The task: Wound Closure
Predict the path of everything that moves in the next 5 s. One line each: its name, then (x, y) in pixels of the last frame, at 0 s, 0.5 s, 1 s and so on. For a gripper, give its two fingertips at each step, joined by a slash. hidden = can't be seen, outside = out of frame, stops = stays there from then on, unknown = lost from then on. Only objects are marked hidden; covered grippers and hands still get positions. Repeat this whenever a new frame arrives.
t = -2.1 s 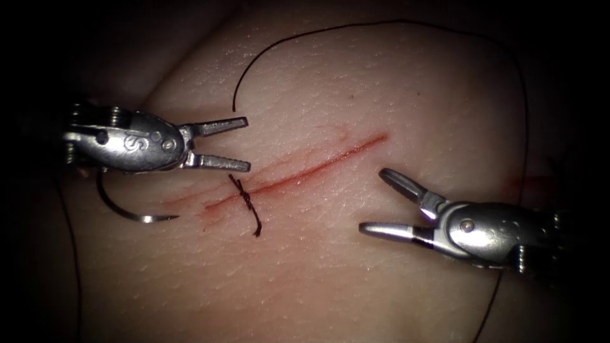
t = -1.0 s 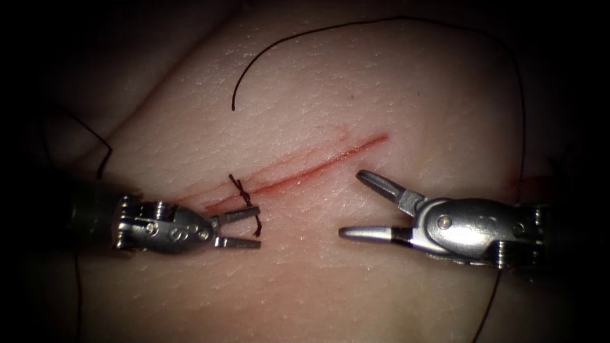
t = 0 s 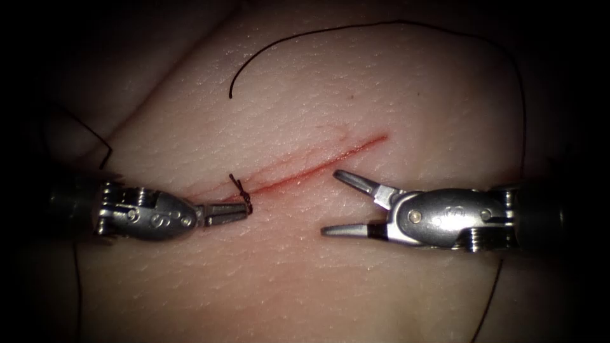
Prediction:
short black suture scrap: (243, 213) (233, 212) (231, 210) (229, 210) (227, 210) (223, 211) (207, 215) (197, 162) (194, 91) (212, 71) (204, 77)
left gripper: (247, 207)/(247, 215) (236, 208)/(236, 217) (234, 206)/(235, 216) (232, 205)/(233, 214) (230, 205)/(231, 214) (226, 206)/(227, 215) (213, 210)/(213, 219) (202, 156)/(203, 165) (199, 86)/(201, 93) (218, 66)/(220, 72) (212, 72)/(213, 80)
right gripper: (335, 173)/(321, 231) (274, 171)/(266, 226) (233, 179)/(229, 233) (205, 178)/(204, 230) (192, 176)/(192, 227) (191, 178)/(190, 228) (213, 179)/(210, 231) (251, 181)/(246, 233) (279, 184)/(273, 237) (291, 189)/(284, 240) (295, 192)/(289, 245)

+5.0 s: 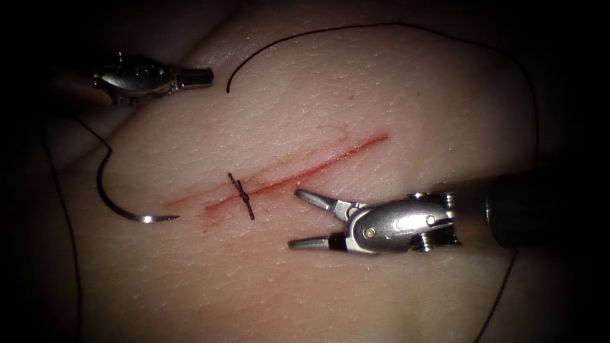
curved suture needle: (122, 202) (122, 202) (122, 202) (122, 202) (122, 202) (122, 202) (122, 202) (123, 204) (122, 180) (154, 131) (199, 132)
black suture thread: (65, 205) (65, 205) (65, 205) (65, 205) (65, 205) (65, 205) (65, 205) (65, 205) (62, 196) (75, 170) (115, 155)
left gripper: (212, 72)/(213, 80) (194, 78)/(198, 97) (178, 74)/(182, 98) (156, 62)/(162, 97) (155, 108)/(156, 155) (153, 154)/(150, 214) (154, 188)/(149, 248) (158, 207)/(153, 244) (159, 199)/(156, 219) (201, 155)/(198, 176) (245, 163)/(243, 186)
right gripper: (295, 192)/(289, 245) (297, 196)/(290, 249) (304, 197)/(296, 251) (327, 190)/(318, 246) (330, 195)/(322, 254) (333, 201)/(326, 262) (335, 206)/(327, 269) (333, 212)/(326, 275) (335, 210)/(328, 273) (352, 177)/(344, 239) (357, 149)/(352, 201)

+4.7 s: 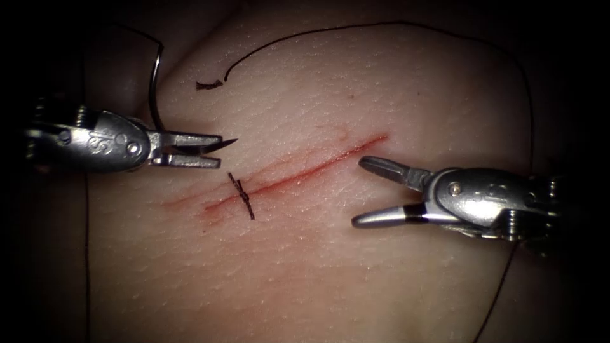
curved suture needle: (173, 117) (217, 142) (244, 157) (246, 156) (248, 155) (251, 155) (251, 155) (256, 157) (285, 163) (296, 165) (288, 143)
black suture thread: (86, 157) (135, 154) (165, 151) (167, 148) (169, 145) (171, 144) (172, 144) (173, 142) (190, 139) (200, 136) (195, 138)
left gripper: (222, 141)/(220, 164) (261, 178)/(258, 200) (284, 203)/(281, 225) (285, 207)/(283, 229) (286, 208)/(285, 231) (289, 210)/(288, 232) (289, 211)/(288, 233) (282, 180)/(280, 243) (262, 198)/(260, 258) (280, 217)/(282, 237) (278, 194)/(283, 204)
right gripper: (360, 161)/(353, 222) (356, 141)/(352, 186) (332, 127)/(332, 160) (285, 122)/(288, 151) (256, 122)/(263, 147) (238, 120)/(248, 142) (222, 126)/(232, 142) (228, 130)/(232, 137) (258, 119)/(262, 131) (271, 111)/(274, 128) (265, 89)/(267, 107)

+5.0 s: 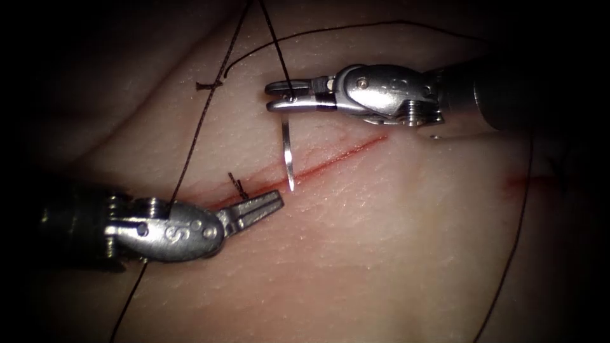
curved suture needle: (288, 143) (282, 137) (285, 139) (276, 139) (267, 140) (263, 141) (264, 143) (265, 145) (271, 170) (275, 193) (282, 199)
black suture thread: (195, 138) (191, 139) (187, 157) (181, 166) (176, 174) (172, 181) (172, 187) (172, 192) (175, 201) (178, 208) (180, 209)
left gripper: (278, 194)/(283, 204) (287, 213)/(290, 223) (295, 204)/(298, 212) (293, 204)/(295, 212) (290, 203)/(292, 212) (287, 203)/(290, 211) (286, 202)/(288, 211) (284, 202)/(287, 211) (280, 205)/(282, 213) (276, 209)/(278, 217) (283, 206)/(285, 214)
right gripper: (265, 89)/(267, 107) (259, 87)/(261, 104) (257, 95)/(260, 112) (249, 99)/(252, 116) (240, 103)/(243, 120) (236, 106)/(239, 123) (238, 110)/(241, 127) (240, 114)/(243, 131) (249, 143)/(253, 159) (255, 171)/(259, 184) (263, 177)/(266, 190)

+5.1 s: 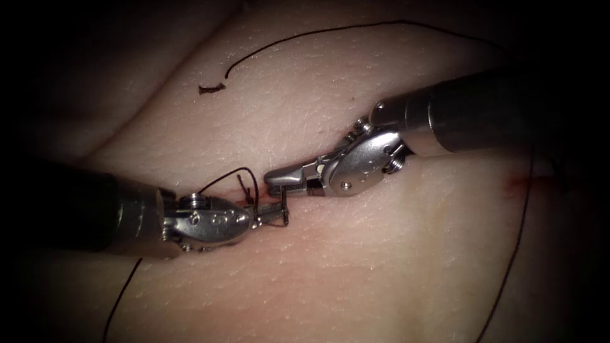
curved suture needle: (284, 200) (275, 165) (274, 158) (272, 151) (270, 144) (269, 140) (267, 134) stops
black suture thread: (180, 210) (186, 197) (187, 191) (188, 185) (188, 180) stops
right gripper: (265, 177)/(268, 191) (255, 141)/(258, 156) (254, 131)/(256, 147) (252, 122)/(254, 137) (250, 114)/(251, 129) (249, 109)/(250, 125) (247, 100)/(247, 117) (245, 97)/(246, 113) stops

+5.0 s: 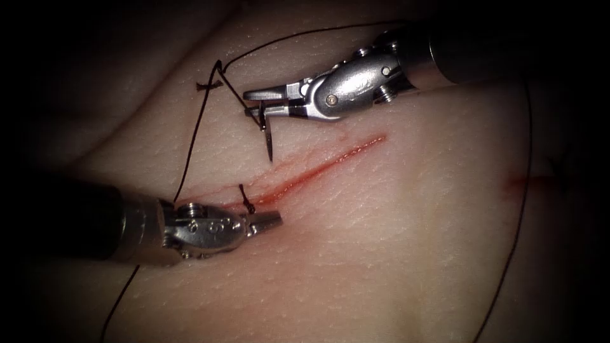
curved suture needle: (267, 131) (271, 125) (270, 132) (270, 139) (270, 152) (274, 169) (275, 162) stops
black suture thread: (185, 177) (185, 177) (184, 180) (185, 186) (183, 198) (185, 202) (192, 190) (196, 180) (191, 175) (190, 167) (188, 164)
right gripper: (244, 95)/(246, 111) (248, 89)/(249, 105) (247, 97)/(249, 114) (248, 106)/(250, 122) (249, 124)/(251, 141) (254, 143)/(256, 158) (254, 129)/(256, 145) (255, 124)/(257, 140) (252, 120)/(254, 135) (250, 114)/(252, 128) (248, 120)/(250, 133)

